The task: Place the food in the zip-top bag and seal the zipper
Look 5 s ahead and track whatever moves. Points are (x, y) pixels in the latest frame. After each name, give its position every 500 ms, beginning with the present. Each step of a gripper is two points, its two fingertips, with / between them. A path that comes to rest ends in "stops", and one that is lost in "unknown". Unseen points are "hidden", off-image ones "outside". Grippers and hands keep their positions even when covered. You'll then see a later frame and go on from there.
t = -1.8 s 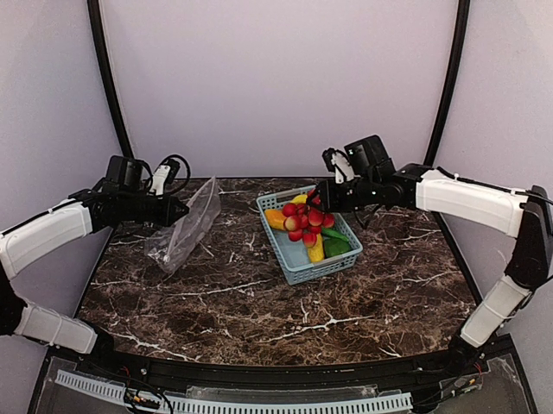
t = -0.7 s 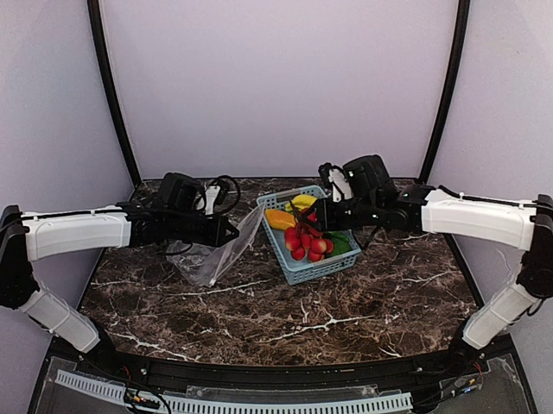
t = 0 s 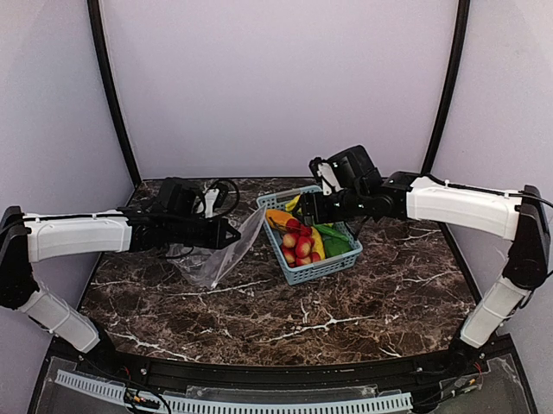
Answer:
clear zip-top bag: (217, 250) (215, 248) (216, 242) (209, 240) (208, 242) (208, 243) (207, 242) (207, 242) (207, 242) (208, 242) (213, 245)
left gripper: (241, 234)/(241, 236) (242, 230)/(242, 233) (237, 223)/(237, 225) (215, 207)/(215, 210) (213, 210)/(213, 212) (213, 215)/(213, 217) (214, 216)/(214, 218) (215, 216)/(215, 219) (214, 216)/(214, 218) (215, 217)/(215, 219) (220, 221)/(220, 224)
right gripper: (293, 208)/(297, 220) (246, 220)/(256, 229) (246, 228)/(252, 237) (251, 235)/(253, 243) (249, 234)/(254, 243) (258, 217)/(269, 229) (267, 224)/(279, 236) (274, 228)/(282, 237) (292, 226)/(298, 233) (314, 201)/(317, 206) (316, 177)/(319, 181)

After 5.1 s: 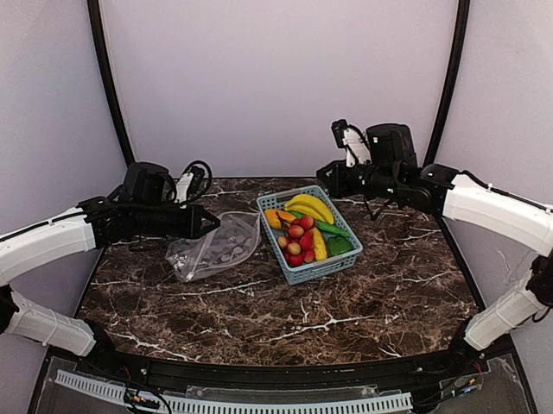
bunch of red fruit: (296, 241) (296, 241) (297, 242) (301, 243) (313, 237) (321, 223) (314, 223) (309, 244) (304, 242) stops
left gripper: (220, 222)/(220, 224) (218, 222)/(218, 225) (217, 227)/(217, 230) (216, 228)/(216, 231) (215, 228)/(215, 230) (216, 228)/(216, 230) (219, 228)/(219, 230) (221, 229)/(221, 232) (220, 233)/(220, 235) stops
right gripper: (316, 173)/(319, 178) (280, 216)/(288, 225) (270, 223)/(280, 232) (279, 224)/(285, 232) (298, 212)/(301, 217) (313, 193)/(315, 198) (313, 193)/(314, 197) (304, 221)/(307, 227) (290, 223)/(297, 233) (282, 218)/(291, 227) (286, 221)/(290, 227)

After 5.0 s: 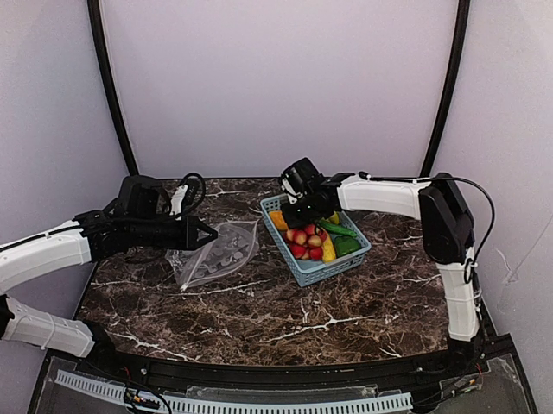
clear zip-top bag: (213, 253) (215, 254) (222, 254) (230, 253) (227, 252) (222, 248) (217, 245) (214, 247) (211, 246) (212, 248) (208, 261)
bunch of red fruit: (306, 240) (311, 214) (293, 200) (257, 207) (242, 226) (248, 238) (250, 247) (247, 256) (240, 262) (245, 263) (242, 276)
left gripper: (218, 234)/(218, 236) (222, 234)/(222, 237) (229, 232)/(229, 234) (235, 225)/(235, 228) (233, 220)/(233, 222) (234, 217)/(234, 220) (237, 215)/(237, 218) (238, 216)/(238, 219) (238, 220)/(238, 222) (238, 226)/(238, 229) (231, 242)/(231, 245)
right gripper: (286, 222)/(290, 227) (298, 187)/(300, 191) (287, 166)/(288, 169) (254, 170)/(255, 174) (241, 195)/(242, 199) (249, 211)/(250, 215) (250, 228)/(251, 233) (243, 240)/(244, 244) (232, 242)/(233, 248) (236, 241)/(238, 248) (233, 251)/(238, 262)

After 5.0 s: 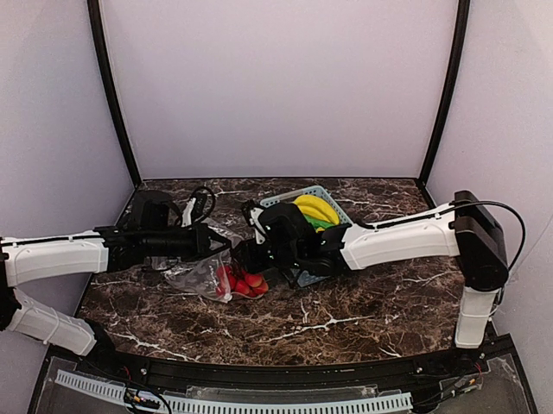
bunch of red fruit: (242, 276) (238, 275) (236, 275) (231, 279) (229, 277) stops
left gripper: (232, 242)/(232, 245) (226, 243)/(226, 245) (225, 245)/(225, 247) (223, 251)/(223, 254) (218, 249)/(218, 252) stops
right gripper: (232, 251)/(238, 261) (240, 257)/(248, 269) (239, 275)/(245, 284) (219, 268)/(224, 276) (232, 262)/(237, 271) (231, 262)/(237, 272) (222, 273)/(227, 284) (223, 276)/(229, 286) (238, 280)/(244, 288) (245, 288)/(250, 294) (247, 287)/(251, 291)

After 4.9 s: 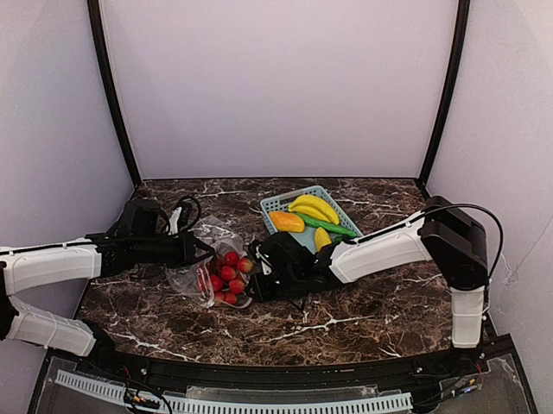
clear zip-top bag: (208, 263) (207, 262) (233, 231) (234, 220) (235, 221) (231, 220) (231, 224) (229, 225) (228, 226) (225, 228) (223, 227)
bunch of red fruit: (226, 277) (229, 267) (240, 243) (240, 239) (238, 251) (225, 258) (228, 261) stops
left gripper: (215, 250)/(215, 253) (213, 238)/(213, 241) (209, 205)/(209, 207) (212, 186)/(212, 189) (214, 187)/(214, 190) (213, 175)/(213, 177) (214, 181)/(214, 183) (215, 182)/(215, 185) (215, 184)/(215, 187) (211, 189)/(211, 191) (209, 187)/(209, 190)
right gripper: (245, 290)/(250, 295) (253, 274)/(255, 277) (259, 226)/(260, 229) (255, 208)/(256, 212) (258, 205)/(259, 209) (259, 208)/(259, 211) (265, 211)/(269, 217) (284, 194)/(297, 209) (308, 200)/(319, 214) (319, 207)/(329, 216) (314, 202)/(326, 210)

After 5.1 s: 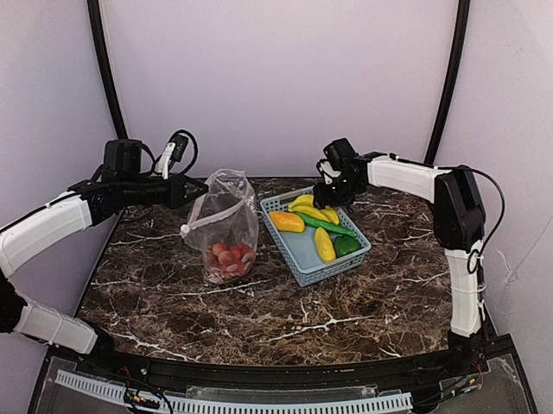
yellow bananas: (314, 208) (315, 208) (317, 208) (319, 207) (320, 205) (324, 185) (303, 167) (255, 165) (220, 165) (233, 198) (244, 243)
green cucumber: (327, 225) (327, 225) (328, 225) (327, 224) (316, 228) (315, 228) (315, 228) (315, 228) (315, 228) hidden hidden
right gripper: (314, 202)/(326, 209) (311, 202)/(323, 209) (310, 204)/(322, 211) (311, 204)/(324, 210) (318, 199)/(327, 205) (322, 176)/(331, 187) (302, 156)/(314, 173) (255, 154)/(270, 179) (222, 155)/(237, 189) (230, 184)/(244, 218) (232, 182)/(251, 218)

